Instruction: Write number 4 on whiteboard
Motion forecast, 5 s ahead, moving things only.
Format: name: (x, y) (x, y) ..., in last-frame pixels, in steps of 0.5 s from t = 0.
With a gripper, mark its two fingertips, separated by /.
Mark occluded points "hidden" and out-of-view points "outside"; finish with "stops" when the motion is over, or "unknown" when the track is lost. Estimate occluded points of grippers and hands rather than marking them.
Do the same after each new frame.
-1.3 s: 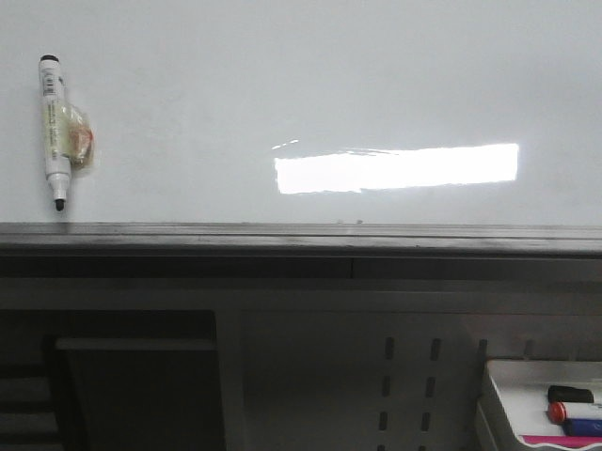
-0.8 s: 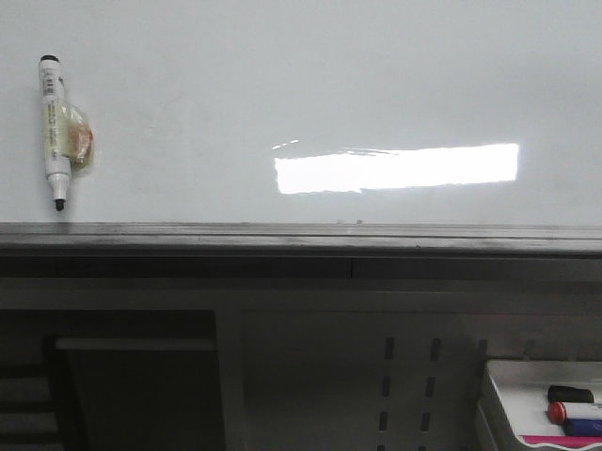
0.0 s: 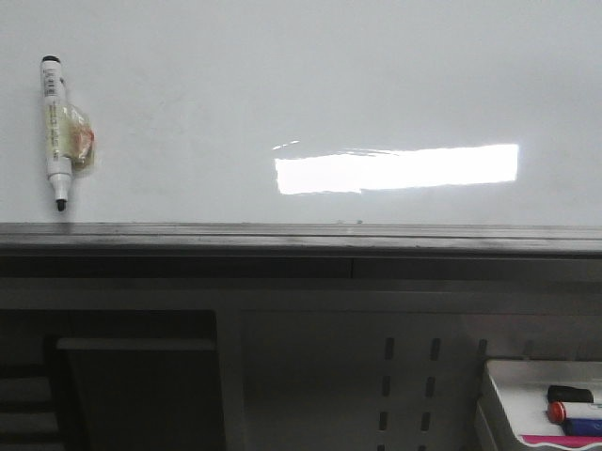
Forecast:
white marker with taped magnet: (61, 132) (61, 132) (61, 132) (61, 132) (61, 132) (61, 132) (64, 132) (171, 100) (216, 103) (209, 105) (221, 48)
robot's left gripper: outside outside outside outside outside (22, 153)/(64, 155) (56, 178)/(82, 176) (150, 149)/(158, 158) (187, 152)/(190, 169) (187, 153)/(190, 170) (103, 53)/(133, 101)
robot's right gripper: outside outside outside outside outside outside outside outside outside/(395, 3) (287, 7)/(306, 8) outside

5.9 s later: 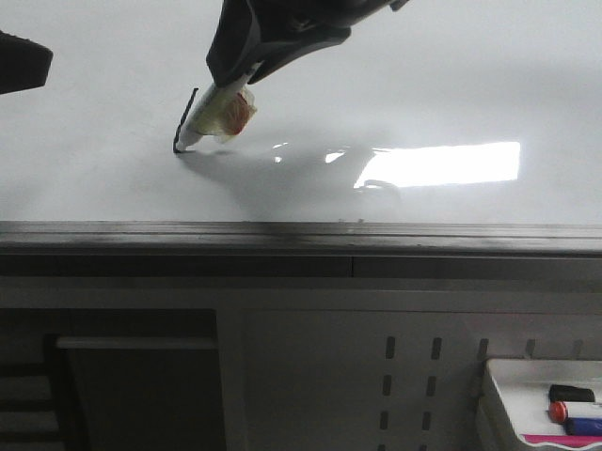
white marker with taped magnet: (222, 101) (248, 49) (266, 67) (225, 126) (159, 95) (139, 80) (66, 88) (73, 125) stops
robot's left gripper: outside/(39, 68) outside/(39, 68) outside/(39, 68) (63, 56)/(96, 105) (129, 139)/(140, 162) (113, 131)/(121, 139) (51, 150)/(63, 147) (50, 176)/(85, 167) outside outside outside
robot's right gripper: (279, 39)/(293, 38) outside (321, 29)/(334, 28) (279, 15)/(294, 15) outside outside outside outside outside outside outside

